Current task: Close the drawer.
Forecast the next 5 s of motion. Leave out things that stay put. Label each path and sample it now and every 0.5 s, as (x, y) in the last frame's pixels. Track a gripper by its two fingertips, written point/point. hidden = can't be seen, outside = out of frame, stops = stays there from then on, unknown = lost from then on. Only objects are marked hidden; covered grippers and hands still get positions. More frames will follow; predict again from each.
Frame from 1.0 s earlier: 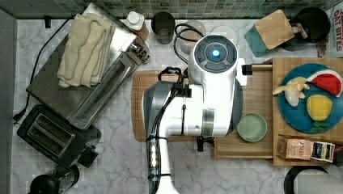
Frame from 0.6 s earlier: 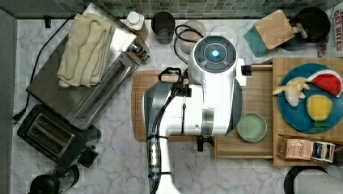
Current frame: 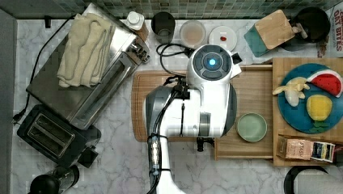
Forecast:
wooden drawer with black handle: (243, 111) (243, 111) (243, 111) (243, 111) (243, 111) (243, 111) (244, 111) (253, 111) (274, 111) (294, 111) (300, 111)
small green bowl: (252, 127) (252, 127) (252, 127) (252, 127) (252, 127) (252, 127) (253, 127) (262, 127) (282, 127) hidden hidden
gripper: (201, 90)/(196, 89) (190, 92)/(185, 92) (176, 104)/(172, 104) (176, 104)/(172, 104) (180, 110)/(176, 110) (182, 106)/(177, 106) (192, 105)/(187, 105) (206, 104)/(202, 105) (228, 105)/(224, 105) (250, 104)/(245, 105) (253, 104)/(249, 104)

